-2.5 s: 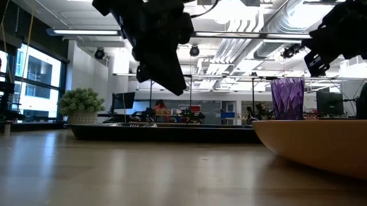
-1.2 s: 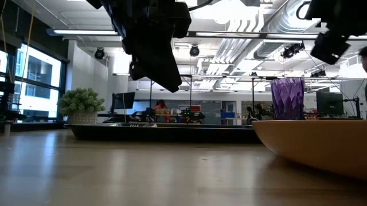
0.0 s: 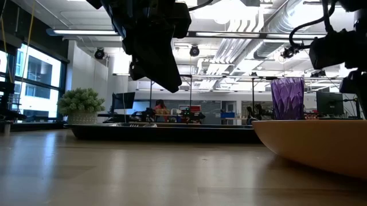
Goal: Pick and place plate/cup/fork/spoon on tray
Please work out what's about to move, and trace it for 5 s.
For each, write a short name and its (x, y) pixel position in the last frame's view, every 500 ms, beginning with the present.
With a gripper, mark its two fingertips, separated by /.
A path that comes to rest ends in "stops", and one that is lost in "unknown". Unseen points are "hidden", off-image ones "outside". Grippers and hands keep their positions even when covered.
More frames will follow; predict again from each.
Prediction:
orange plate: (335, 148) (339, 143) (342, 138) (345, 134) (316, 91) (287, 49) (222, 54) (202, 82) (200, 102) (198, 110) (197, 119)
robot's left gripper: (176, 93)/(178, 89) (176, 93)/(178, 89) (176, 93)/(178, 89) (174, 95)/(176, 91) (157, 86)/(158, 81) (151, 69)/(152, 65) (145, 74)/(146, 70) stops
robot's right gripper: outside outside outside outside (338, 85)/(338, 85) (274, 75)/(274, 75) (236, 61)/(236, 61) (223, 82)/(223, 82) (227, 105)/(227, 105) (222, 113)/(222, 113) (222, 118)/(222, 118)

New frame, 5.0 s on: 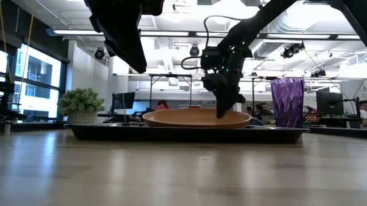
robot's right gripper: (222, 118)/(222, 118) (222, 119)/(223, 119) (218, 118)/(220, 118) (217, 101)/(218, 103) (237, 79)/(238, 80) (262, 63)/(263, 64) (274, 59)/(276, 60) (282, 75)/(284, 76) (281, 77)/(283, 78) (285, 84)/(286, 85) (284, 85)/(284, 85)

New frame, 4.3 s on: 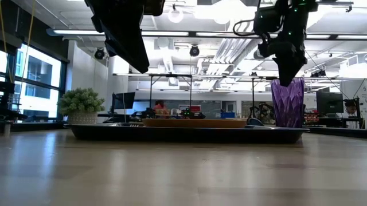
purple faceted cup: (288, 106) (288, 106) (289, 106) (270, 82) (251, 82) (243, 97) (241, 100) (241, 102) stops
robot's right gripper: (285, 85)/(287, 86) (284, 84)/(284, 84) (285, 85)/(285, 85) (268, 62)/(268, 62) (251, 62)/(251, 62) (243, 77)/(243, 77) (240, 79)/(240, 79) (240, 80)/(240, 80) (239, 84)/(239, 84) stops

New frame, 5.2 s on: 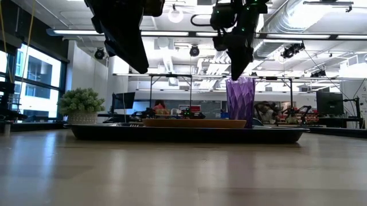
robot's left gripper: (146, 75)/(146, 72) (148, 74)/(148, 71) (152, 59)/(152, 57) (136, 50)/(135, 47) (117, 53)/(115, 49) (105, 53)/(102, 49) (98, 50)/(94, 47) (98, 37)/(94, 34) (91, 34)/(87, 31) (89, 45)/(86, 43) (92, 46)/(89, 44)
robot's right gripper: (237, 80)/(237, 81) (231, 60)/(232, 62) (230, 26)/(229, 29) (251, 10)/(249, 14) (254, 23)/(251, 27) (251, 25)/(248, 29) (250, 27)/(247, 31) (247, 26)/(244, 29) (263, 35)/(260, 38) (277, 42)/(274, 45) (287, 44)/(284, 47)

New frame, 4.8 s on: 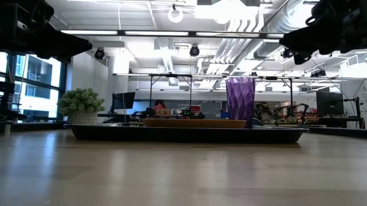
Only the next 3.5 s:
robot's right gripper: (283, 40)/(280, 43) (288, 53)/(284, 56) (287, 55)/(284, 58) (287, 56)/(284, 59) (289, 65)/(286, 67) stops

